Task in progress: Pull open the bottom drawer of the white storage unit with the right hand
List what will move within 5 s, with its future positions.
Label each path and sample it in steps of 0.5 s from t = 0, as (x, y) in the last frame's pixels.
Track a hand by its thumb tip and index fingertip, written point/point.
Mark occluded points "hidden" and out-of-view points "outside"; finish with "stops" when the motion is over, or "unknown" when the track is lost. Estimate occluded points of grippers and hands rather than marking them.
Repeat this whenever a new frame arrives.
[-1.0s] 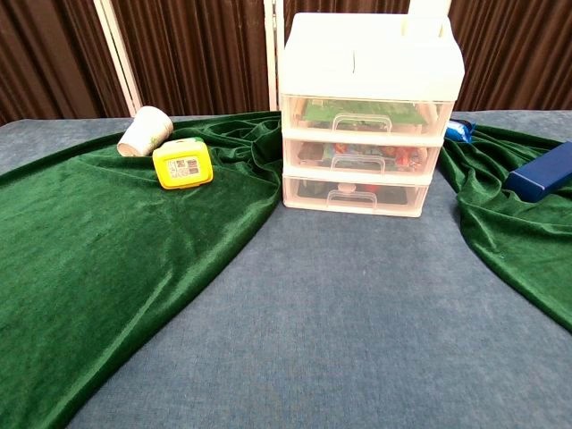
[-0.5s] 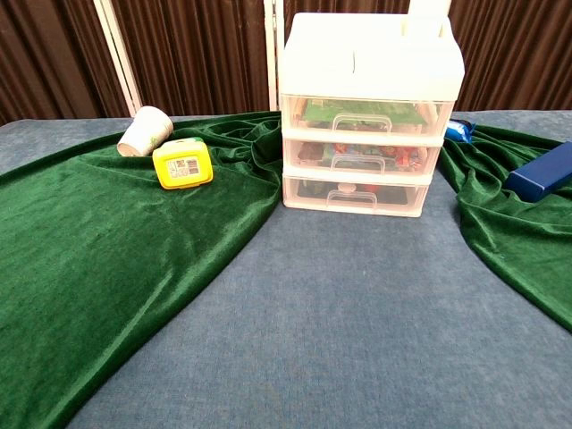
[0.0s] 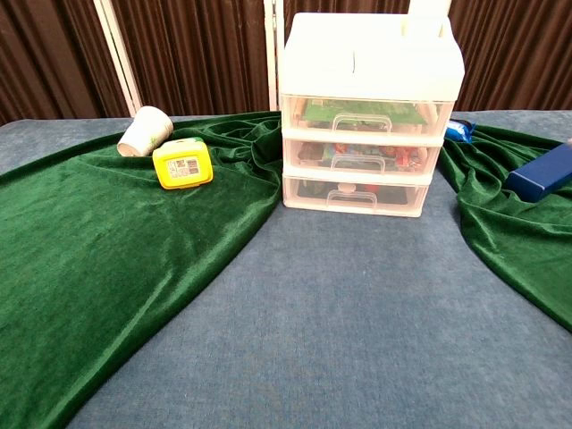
right robot hand: outside (429, 204)/(408, 181) (379, 222)/(366, 206) (355, 219)/(346, 207) (344, 210)/(335, 199) (344, 209)/(333, 199) (340, 203)/(324, 198) (345, 207)/(327, 203) (350, 214)/(321, 210) (374, 203)/(334, 185) (402, 198)/(382, 179)

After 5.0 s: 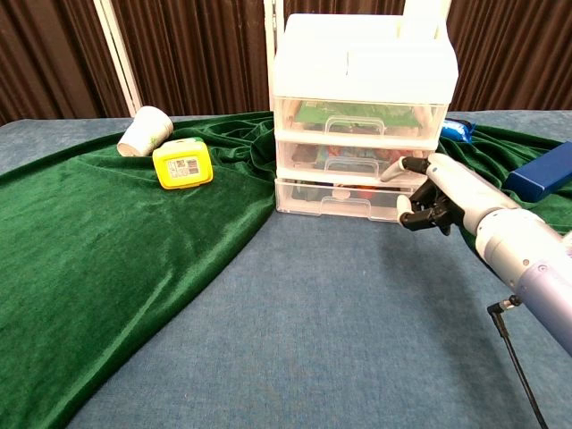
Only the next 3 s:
clear plastic drawer with stationery: (349, 194) (348, 195) (345, 201) (345, 214) (355, 225) stops
right robot hand: (402, 198)/(382, 179) (401, 210)/(380, 192) (397, 220)/(377, 211) (400, 233)/(377, 230) (419, 243)/(396, 227) (475, 213)/(451, 162) (552, 183)/(530, 114)

